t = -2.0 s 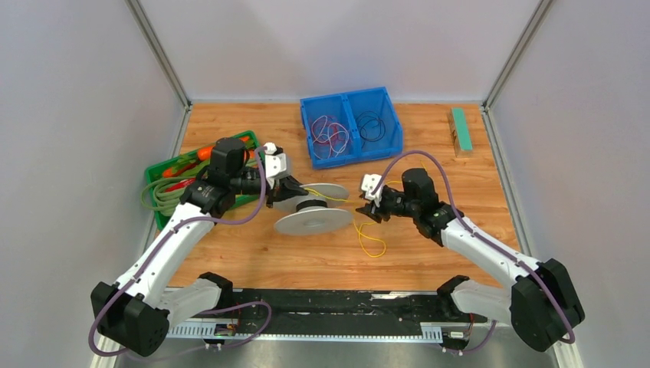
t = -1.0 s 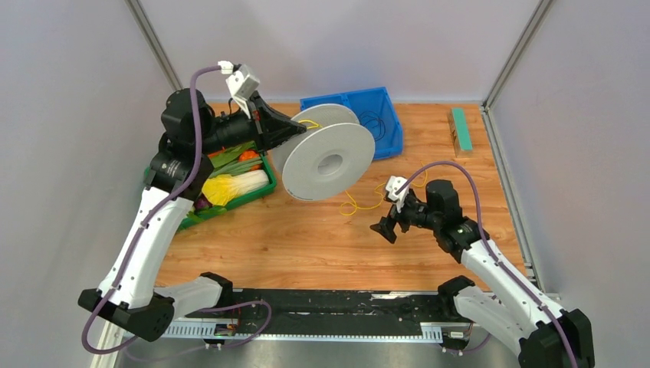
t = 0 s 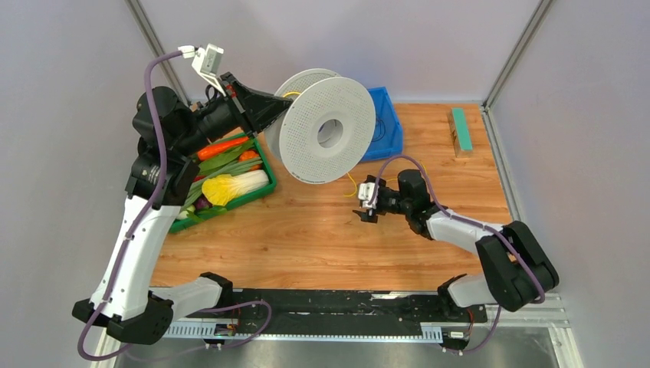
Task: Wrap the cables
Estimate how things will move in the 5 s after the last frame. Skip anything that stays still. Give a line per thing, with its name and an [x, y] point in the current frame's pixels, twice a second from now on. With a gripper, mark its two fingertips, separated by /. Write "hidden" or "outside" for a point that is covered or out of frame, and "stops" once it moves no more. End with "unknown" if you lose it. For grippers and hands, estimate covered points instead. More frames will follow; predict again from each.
white perforated spool: [320, 126] [296, 102] [292, 128] [288, 154] [289, 165] [300, 190] [315, 174] [316, 131] [306, 105] [294, 83] [285, 58]
yellow cable: [350, 178] [332, 153] [346, 168] [360, 184] [360, 165] [368, 121] [386, 122] [393, 132] [362, 152] [339, 161] [314, 134]
robot's left gripper: [292, 99]/[292, 99] [266, 83]/[266, 83] [256, 104]/[256, 104] [272, 134]/[272, 134] [279, 141]/[279, 141] [293, 168]/[293, 168] [298, 158]/[298, 158] [286, 106]/[286, 106] [273, 85]/[273, 85] [260, 79]/[260, 79] [243, 41]/[243, 41]
robot's right gripper: [353, 209]/[357, 186] [364, 204]/[364, 204] [376, 219]/[376, 219] [379, 193]/[379, 193] [376, 166]/[376, 166] [388, 108]/[388, 108] [417, 107]/[417, 107] [406, 132]/[406, 132] [371, 162]/[371, 162] [339, 179]/[339, 178] [337, 191]/[348, 159]

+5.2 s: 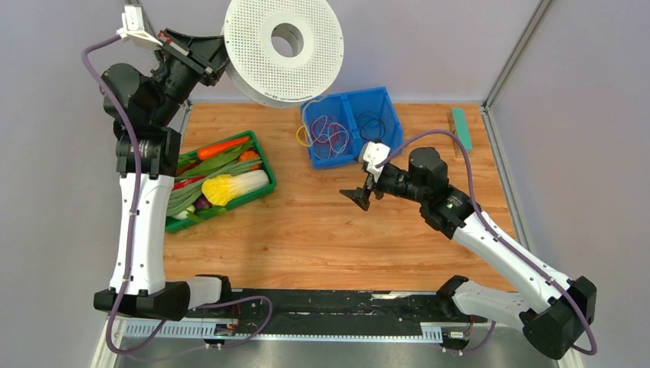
white perforated spool: [282, 49] [277, 26] [278, 25] [277, 24] [267, 31] [256, 74] [279, 125] [291, 149] [307, 176] [322, 201] [327, 199]
yellow cable: [304, 120] [332, 122] [328, 121] [324, 119] [319, 134] [307, 165] [306, 190] [308, 189] [307, 154] [317, 128] [344, 123]
robot's left gripper: [240, 34]/[240, 34] outside outside outside [221, 13]/[221, 13] [230, 58]/[230, 58] [263, 106]/[263, 106] [279, 127]/[279, 127] [304, 157]/[304, 157] [316, 178]/[316, 178] [316, 181]/[316, 181]
robot's right gripper: [341, 190]/[354, 158] [353, 188]/[368, 161] [322, 197]/[324, 188] [322, 177]/[327, 171] [337, 205]/[337, 205] [352, 263]/[352, 263] [343, 238]/[343, 238] [330, 197]/[330, 197] [337, 122]/[337, 122] [362, 73]/[362, 73] [406, 66]/[406, 66]

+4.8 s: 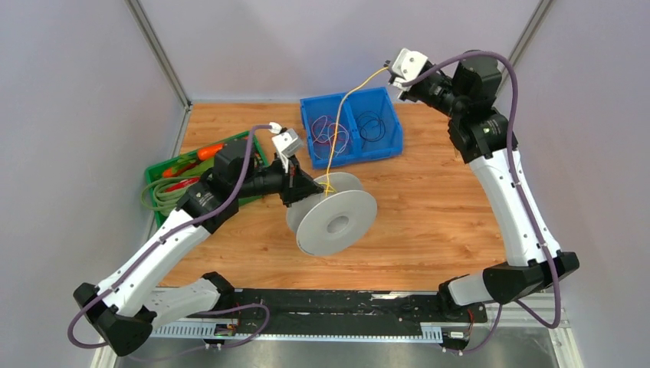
white perforated spool: [331, 213] [318, 172] [291, 118] [270, 99] [289, 135] [305, 164] [312, 190] [317, 202] [317, 196] [304, 184] [307, 182]
yellow cable: [336, 124] [359, 120] [344, 119] [321, 136] [313, 172] [307, 178] [310, 179] [322, 184] [329, 183] [315, 183] [320, 177]
robot's left gripper: [322, 187]/[322, 187] [293, 145]/[293, 145] [257, 85]/[257, 85] [232, 90]/[232, 90] [261, 117]/[261, 117] [290, 141]/[290, 141] [304, 166]/[304, 166] [311, 181]/[311, 181] [311, 172]/[311, 172] [296, 166]/[296, 166] [298, 165]/[298, 165]
robot's right gripper: [388, 63]/[388, 63] [428, 88]/[428, 88] [408, 133]/[408, 133] [355, 184]/[355, 184] [324, 208]/[324, 208] [308, 194]/[308, 194] [319, 156]/[319, 156] [349, 166]/[349, 166] [358, 169]/[358, 169] [364, 187]/[367, 158] [372, 205]/[375, 181]

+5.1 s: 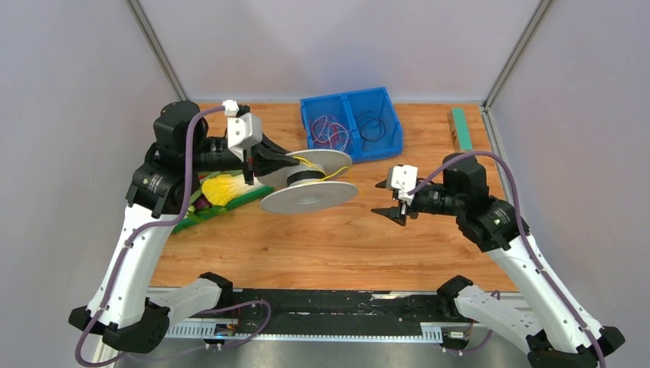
white perforated spool: [308, 181] [316, 176] [326, 157] [337, 177] [345, 187] [350, 187] [353, 185] [347, 185] [338, 189] stops
yellow cable: [322, 176] [326, 168] [328, 156] [339, 178] hidden hidden hidden hidden hidden [360, 176] [360, 176]
robot's left gripper: [300, 160]/[300, 160] [304, 155]/[304, 155] [305, 128]/[305, 128] [313, 156]/[313, 156] [325, 174]/[325, 174] [330, 181]/[330, 181] [328, 183]/[329, 182] [320, 219]/[330, 208] [314, 235]/[325, 225] [318, 221]/[332, 214] [287, 184]/[303, 185]
robot's right gripper: [372, 209]/[376, 186] [366, 195]/[368, 187] [369, 196]/[369, 196] [372, 205]/[372, 205] [373, 214]/[373, 214] [369, 218]/[369, 218] [366, 209]/[366, 209] [366, 200]/[366, 200] [367, 208]/[367, 208] [366, 210]/[374, 214] [389, 196]/[410, 203]

